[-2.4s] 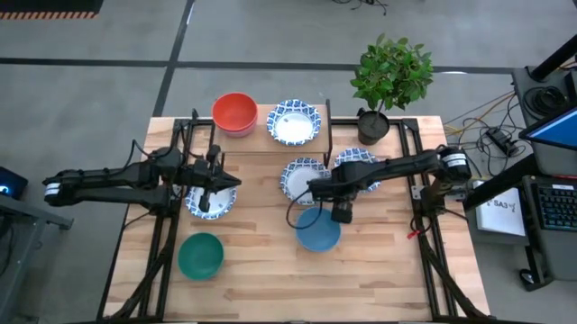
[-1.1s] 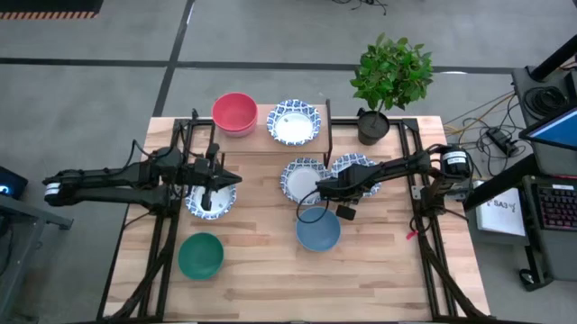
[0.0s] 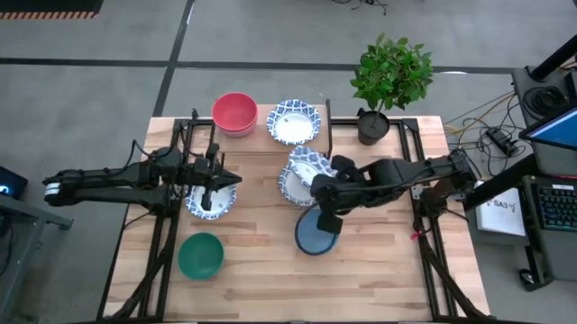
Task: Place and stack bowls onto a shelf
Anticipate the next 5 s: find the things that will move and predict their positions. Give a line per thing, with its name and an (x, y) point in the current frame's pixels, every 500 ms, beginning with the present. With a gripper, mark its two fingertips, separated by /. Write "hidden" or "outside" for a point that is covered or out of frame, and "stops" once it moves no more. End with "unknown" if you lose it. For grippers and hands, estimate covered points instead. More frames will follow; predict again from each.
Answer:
blue patterned paper bowl: (313, 168) (305, 140) (298, 113) (296, 107) (294, 120) stops
robot's left gripper: (241, 179)/(241, 179) (241, 178)/(241, 178) (241, 178)/(241, 178) (240, 178)/(240, 178) (240, 178)/(240, 178) (240, 178)/(240, 178) (240, 178)/(240, 178) (242, 186)/(242, 186) (239, 212)/(239, 212) (220, 239)/(220, 239) (219, 231)/(215, 242)
robot's right gripper: (316, 194)/(316, 194) (301, 162)/(301, 162) (300, 135)/(300, 134) (299, 131)/(299, 130) (297, 134)/(299, 127) (295, 140)/(297, 131) (289, 159)/(290, 153) (302, 192)/(302, 190) (311, 206)/(311, 204) (313, 207)/(313, 206) (315, 210)/(315, 208)

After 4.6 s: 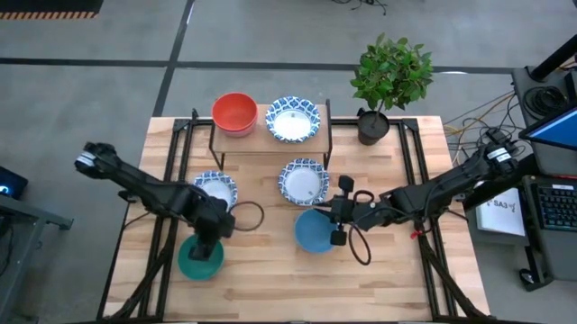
green bowl: (201, 256) (201, 256) (202, 256) (207, 263) (213, 245) (219, 186) (225, 126) (228, 103) stops
robot's left gripper: (219, 240)/(218, 242) (219, 231)/(214, 243) (222, 237)/(219, 243) (224, 246)/(222, 250) (226, 252)/(226, 252) (233, 178)/(233, 178) (213, 98)/(213, 98) (218, 89)/(218, 89) (217, 92)/(218, 93) (213, 90)/(219, 93) (217, 79)/(221, 83)

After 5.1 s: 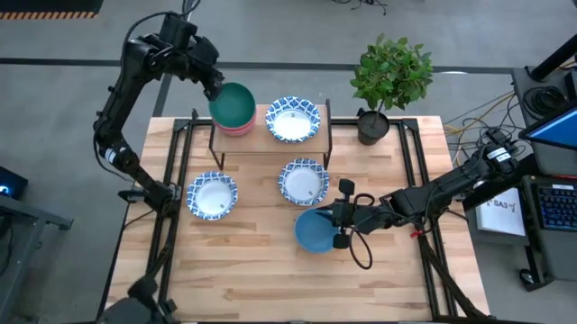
robot's left gripper: (221, 77)/(223, 79) (224, 85)/(224, 85) (221, 86)/(221, 86) (253, 99)/(253, 99) (258, 104)/(258, 104) (257, 108)/(257, 108) (235, 84)/(235, 84) (235, 90)/(235, 90) (229, 90)/(229, 90) (238, 137)/(238, 137) (235, 159)/(235, 159)
robot's right gripper: (316, 212)/(316, 211) (316, 212)/(316, 211) (316, 212)/(316, 210) (312, 213)/(312, 211) (311, 213)/(311, 211) (310, 213)/(311, 211) (310, 213)/(311, 211) (310, 213)/(311, 211) (310, 213)/(310, 211) (308, 209)/(308, 208) (303, 196)/(304, 195)

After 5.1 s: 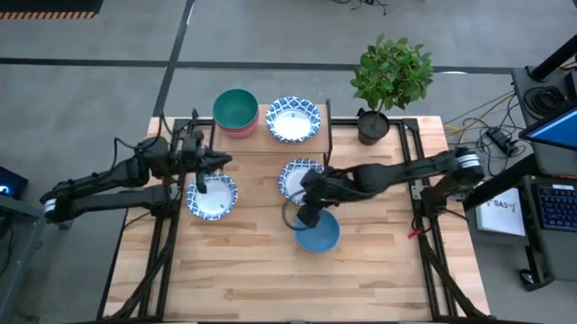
blue patterned paper bowl: (304, 182) (304, 182) (304, 182) (305, 181) (298, 184) (273, 163) (279, 125) (292, 109) (291, 114) stops
robot's left gripper: (232, 157)/(232, 157) (225, 161)/(225, 161) (219, 160)/(219, 160) stops
robot's right gripper: (301, 199)/(302, 198) (294, 199)/(296, 197) (286, 199)/(292, 190) (288, 197)/(290, 195) (282, 198)/(283, 198) (262, 198)/(262, 198) (276, 143)/(276, 143) (288, 128)/(288, 127) (285, 132)/(287, 125) (283, 139)/(285, 130) (259, 138)/(260, 134)

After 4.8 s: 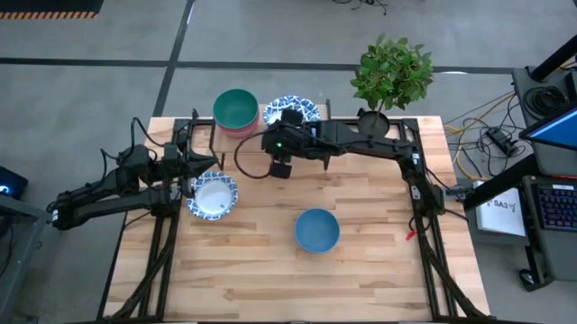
blue patterned paper bowl: (212, 195) (212, 195) (212, 195) (212, 195) (212, 195) (212, 195) (212, 195) (212, 195) (212, 198) (214, 199) (227, 193)
robot's left gripper: (218, 159)/(218, 159) (218, 159)/(218, 159) (218, 159)/(218, 159) (218, 159)/(218, 159) (220, 163)/(220, 163) (235, 181)/(235, 181) (228, 204)/(228, 204) (223, 207)/(225, 209) (226, 207)/(232, 216) (232, 208)/(237, 217) (235, 216)/(236, 218)
robot's right gripper: (272, 144)/(274, 136) (261, 122)/(261, 122) (262, 122)/(262, 122) (261, 127)/(261, 127) (266, 150)/(266, 150) (298, 199)/(298, 199) (309, 202)/(309, 202) stops

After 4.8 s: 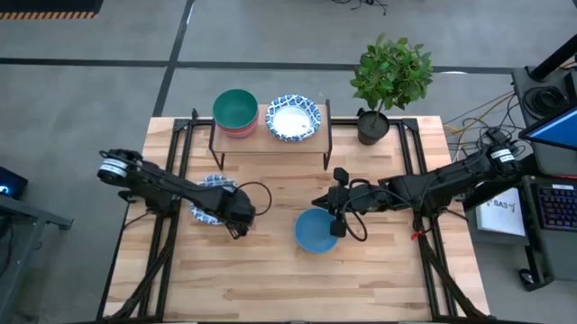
blue patterned paper bowl: (215, 199) (244, 184) (272, 168) (288, 112) (288, 103) (291, 112) stops
robot's left gripper: (231, 212)/(236, 219) (235, 218)/(235, 218) (263, 195)/(263, 195) (283, 139)/(283, 139) (287, 124)/(287, 125) (288, 121)/(288, 131) (287, 132)/(288, 138) (284, 183)/(284, 184) (259, 190)/(259, 190) (235, 184)/(235, 184) (229, 184)/(229, 184)
robot's right gripper: (311, 203)/(311, 203) (313, 207)/(313, 207) (321, 227)/(321, 227) (325, 230)/(325, 230) (325, 230)/(325, 229) (326, 229)/(326, 229) (326, 229)/(326, 229) (324, 223)/(324, 223) (310, 238)/(310, 238) (314, 239)/(314, 239) (300, 244)/(304, 239)

